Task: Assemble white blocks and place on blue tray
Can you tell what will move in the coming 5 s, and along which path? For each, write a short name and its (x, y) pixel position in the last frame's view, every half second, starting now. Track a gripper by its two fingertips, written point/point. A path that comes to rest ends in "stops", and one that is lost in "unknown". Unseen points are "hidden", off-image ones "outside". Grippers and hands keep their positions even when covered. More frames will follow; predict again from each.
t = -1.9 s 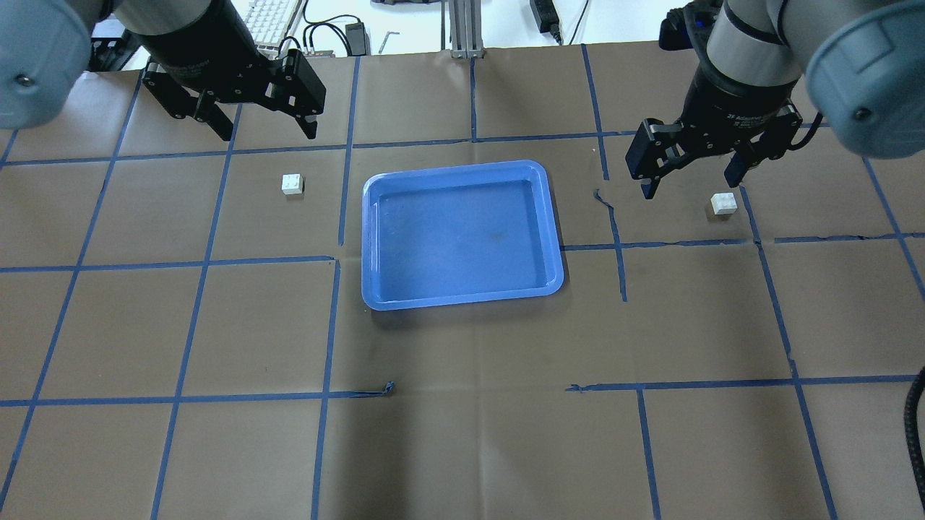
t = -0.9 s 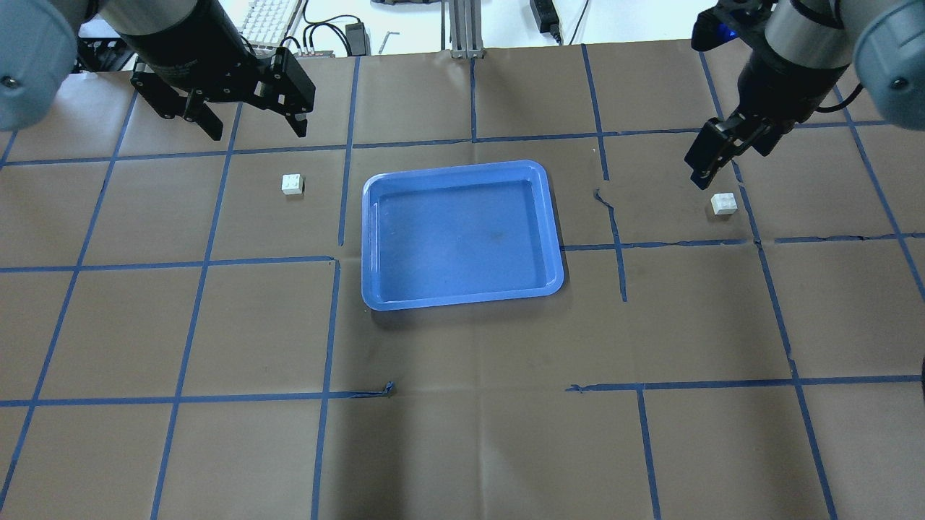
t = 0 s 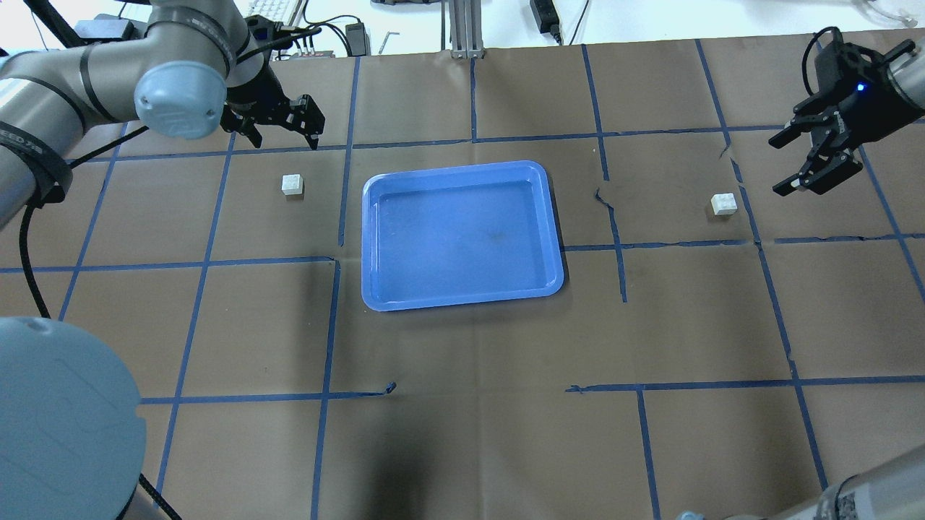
white block: (292, 185) (292, 185) (292, 185) (295, 185) (332, 184) (373, 184) (400, 204) (425, 228) (440, 242) (446, 249) (447, 250)
white block: (723, 204) (723, 204) (723, 204) (723, 204) (724, 201) (727, 198) (724, 190) (721, 181) (717, 181) stops
robot's left gripper: (258, 138)/(311, 138) (268, 169)/(314, 169) (276, 175)/(318, 176) (288, 182)/(312, 183) (289, 169)/(306, 171) (356, 168)/(370, 178) (422, 200)/(427, 217) (437, 224)/(436, 241) (446, 234)/(446, 251) (450, 240)/(449, 257) (448, 220)/(448, 255)
robot's right gripper: (777, 188)/(774, 145) (755, 203)/(745, 158) (737, 220)/(727, 177) (734, 223)/(724, 182) (730, 219)/(722, 188) (728, 208)/(724, 191) (736, 191)/(732, 173) (722, 187)/(718, 169) (718, 189)/(714, 171) stops

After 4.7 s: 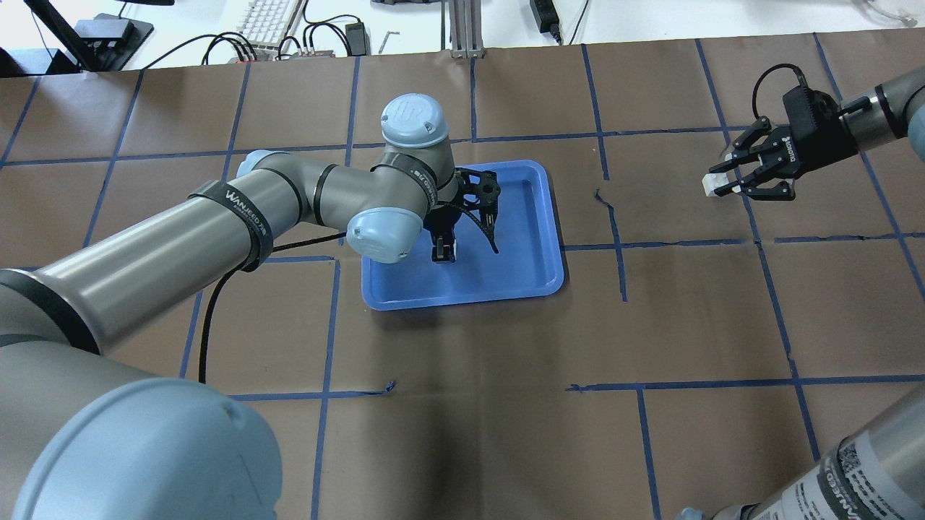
white block: (714, 185) (714, 185) (665, 181) (608, 189) (545, 205) (491, 221) (479, 236) (469, 246) stops
robot's left gripper: (450, 238)/(450, 259) (443, 210)/(444, 247) (377, 187)/(380, 229) (306, 193)/(323, 238) (256, 153)/(317, 181) (228, 150)/(306, 150) (227, 153)/(306, 145) stops
robot's right gripper: (717, 192)/(713, 174) (716, 193)/(712, 175) (684, 190)/(680, 171) (590, 189)/(587, 171) (517, 213)/(514, 194) (487, 227)/(486, 210) (473, 244)/(473, 227) (467, 254)/(466, 237) stops

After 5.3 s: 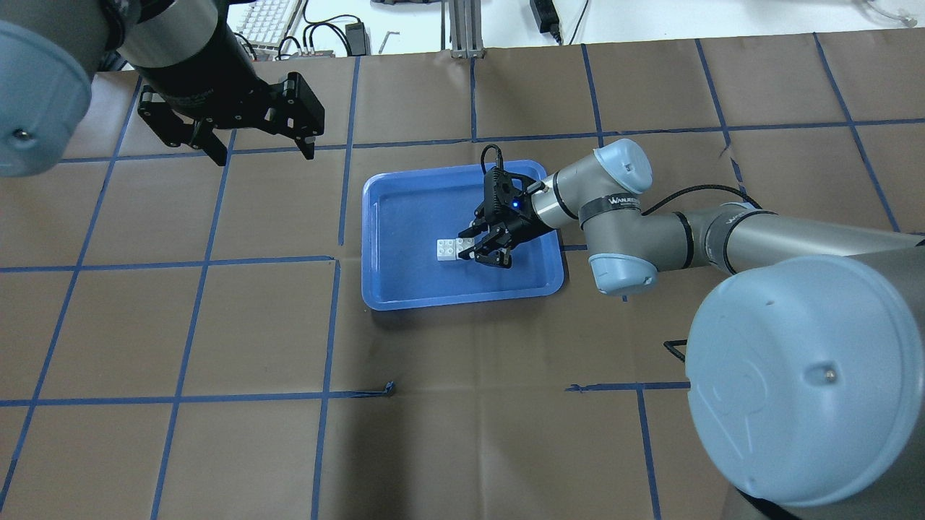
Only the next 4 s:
robot's right gripper: (463, 255)/(463, 238) (462, 257)/(462, 238) (462, 260)/(463, 234) (468, 247)/(472, 203) (506, 215)/(525, 177) (592, 185)/(631, 155) (640, 170)/(707, 161) (652, 170)/(732, 172) (652, 169)/(734, 172)

